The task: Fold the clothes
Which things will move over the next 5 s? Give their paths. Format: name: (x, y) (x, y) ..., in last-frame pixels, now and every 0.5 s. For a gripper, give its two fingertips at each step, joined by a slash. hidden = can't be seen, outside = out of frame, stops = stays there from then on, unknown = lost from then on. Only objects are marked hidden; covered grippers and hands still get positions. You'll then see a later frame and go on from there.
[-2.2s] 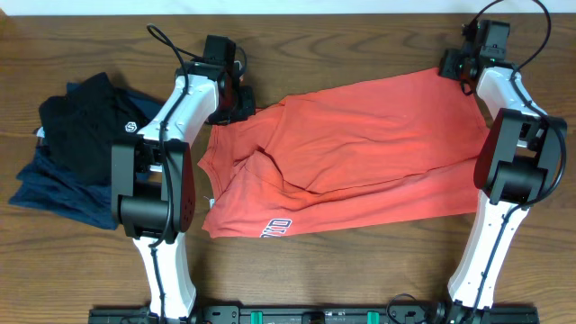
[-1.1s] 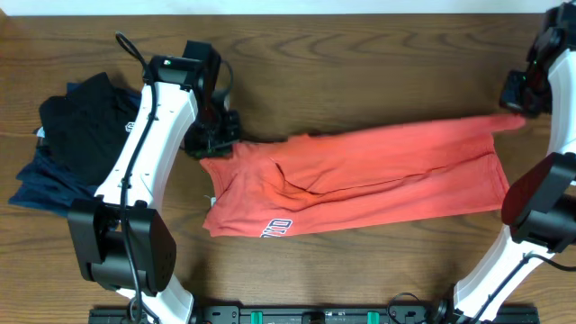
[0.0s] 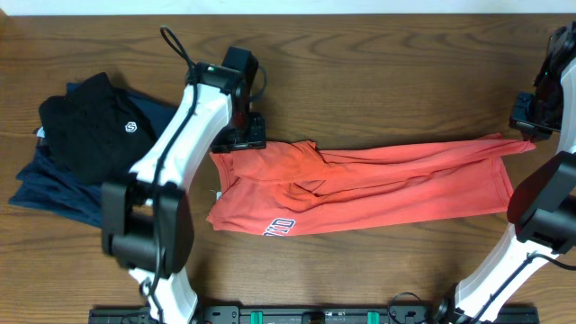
robot's left gripper: (233, 149)/(258, 147) (242, 151)/(244, 150) (232, 148)/(232, 148) (224, 162)/(225, 162) (226, 173)/(228, 173) (221, 168)/(237, 167) (223, 179)/(240, 177) (227, 179)/(241, 177) (233, 183)/(234, 182) (226, 175)/(227, 175) (225, 186)/(226, 186)
robot's right gripper: (529, 141)/(529, 141) (529, 140)/(529, 140) (529, 141)/(529, 141) (530, 146)/(530, 146) (530, 146)/(530, 146) (530, 146)/(530, 146) (530, 145)/(530, 145) (530, 145)/(530, 145) (530, 145)/(530, 145) (535, 158)/(535, 158) (527, 182)/(527, 182)

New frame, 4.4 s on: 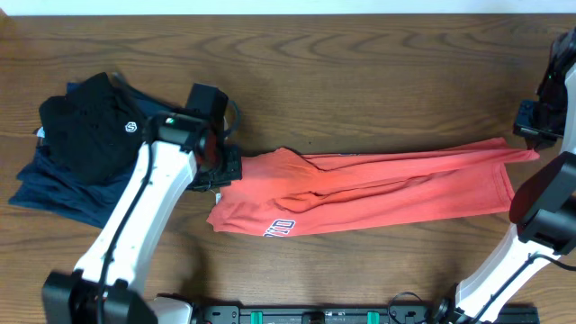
robot's left gripper: (226, 176)/(227, 176) (225, 182)/(226, 181) (222, 200)/(223, 200) (203, 202)/(204, 202) (208, 201)/(209, 201) (226, 175)/(229, 174) (250, 177)/(259, 177) (251, 173)/(267, 172) (255, 167)/(277, 167) (271, 167)/(287, 166) (283, 169)/(286, 168)
robot's right gripper: (534, 153)/(534, 153) (530, 178)/(530, 178) (525, 183)/(525, 183) (526, 174)/(526, 174) (519, 161)/(520, 162) (514, 158)/(520, 161) (513, 153)/(523, 158) (490, 186)/(498, 190) (494, 180)/(501, 184) (509, 157)/(523, 164) (509, 156)/(523, 164)

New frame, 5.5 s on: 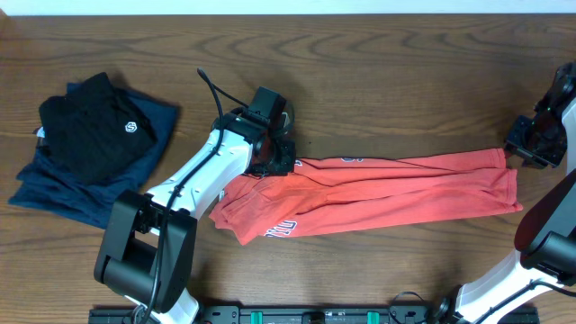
red printed T-shirt: (360, 193) (360, 193) (360, 193) (360, 193) (360, 193) (360, 193) (360, 193) (360, 193) (360, 193) (360, 193) (373, 191)
robot's left gripper: (285, 167)/(290, 167) (282, 168)/(290, 168) (293, 171)/(293, 171) (335, 196)/(336, 196) (317, 167)/(333, 177) (252, 193)/(273, 197) (264, 204)/(265, 204) (265, 164)/(266, 164) (247, 171)/(270, 174) (247, 179)/(269, 181) (249, 183)/(272, 186)
robot's right gripper: (509, 156)/(523, 164) (509, 156)/(523, 164) (509, 156)/(523, 164) (509, 156)/(523, 164) (509, 157)/(523, 164) (509, 155)/(523, 163) (509, 156)/(523, 163) (509, 156)/(523, 163) (500, 168)/(525, 177) (491, 176)/(517, 184) (491, 180)/(496, 181)

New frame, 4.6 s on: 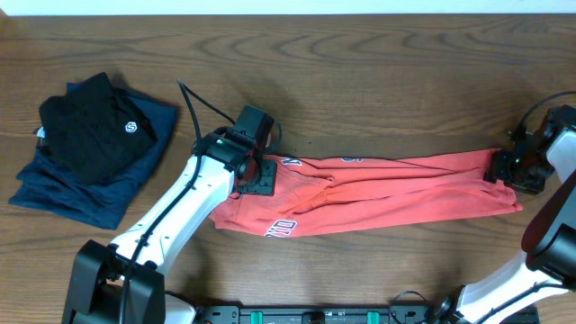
red printed T-shirt: (360, 193) (378, 190) (388, 188) (365, 189) (358, 190) (357, 190) (357, 189) (357, 189) (357, 189) (357, 189) (339, 188)
robot's left gripper: (249, 180)/(271, 182) (249, 183)/(271, 185) (240, 176)/(263, 177) (240, 177)/(263, 178) (240, 177)/(263, 178) (239, 177)/(264, 179) (239, 178)/(264, 179) (234, 189)/(261, 190) (235, 188)/(274, 188) (256, 192)/(292, 195) (284, 197)/(285, 197)
robot's right gripper: (486, 178)/(511, 186) (497, 182)/(498, 182) (520, 149)/(521, 150) (436, 153)/(436, 153) (392, 173)/(402, 171) (400, 176)/(411, 173) (426, 184)/(439, 184) (400, 204)/(410, 202) (407, 170)/(424, 168) (425, 166)/(445, 166) (427, 163)/(448, 163)

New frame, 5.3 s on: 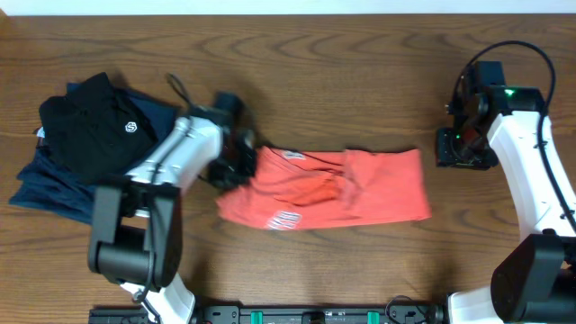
red printed T-shirt: (324, 187) (290, 171) (317, 175) (320, 177) (318, 180) (318, 180) (330, 171) stops
robot's left gripper: (242, 179)/(243, 179) (245, 143)/(246, 143) (336, 184)/(342, 187) (329, 166)/(348, 175) (226, 110)/(256, 108) (223, 121)/(251, 118) (222, 122)/(251, 118) (225, 114)/(257, 112) (273, 129)/(299, 134) (265, 181)/(287, 183) (264, 140)/(304, 139)
robot's right gripper: (440, 162)/(462, 165) (449, 163)/(471, 166) (449, 164)/(471, 167) (437, 162)/(464, 165) (351, 170)/(370, 161) (331, 174)/(348, 162) (389, 136)/(395, 136) (388, 153)/(403, 153) (354, 180)/(368, 178) (363, 161)/(386, 159) (388, 142)/(417, 139)

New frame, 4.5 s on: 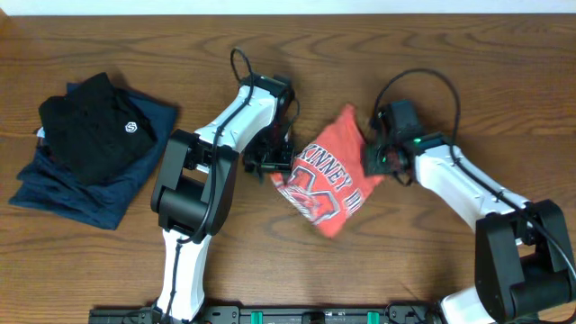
red printed T-shirt: (331, 172) (331, 172) (331, 171) (333, 173) (243, 122) (147, 103) (84, 120) (68, 132) (75, 131) (98, 126) (101, 126)
folded black garment: (96, 129) (96, 129) (96, 129) (96, 129) (96, 129) (96, 129) (96, 129) (96, 132) (99, 133) (109, 136) (112, 137)
robot's left gripper: (265, 181)/(287, 183) (264, 140)/(304, 139) (302, 131)/(333, 138) (334, 150)/(339, 151) (262, 104)/(264, 104) (80, 75)/(82, 74) (49, 107)/(51, 105) outside/(18, 68) (69, 112)/(93, 81) (121, 111)/(150, 90) (162, 94)/(203, 88)
robot's right gripper: (363, 161)/(386, 159) (388, 142)/(417, 139) (391, 157)/(422, 153) (392, 159)/(422, 156) (398, 159)/(428, 157) (406, 158)/(437, 157) (406, 158)/(437, 157) (406, 158)/(437, 157) (406, 159)/(438, 157) (403, 157)/(440, 156) (385, 115)/(426, 116)

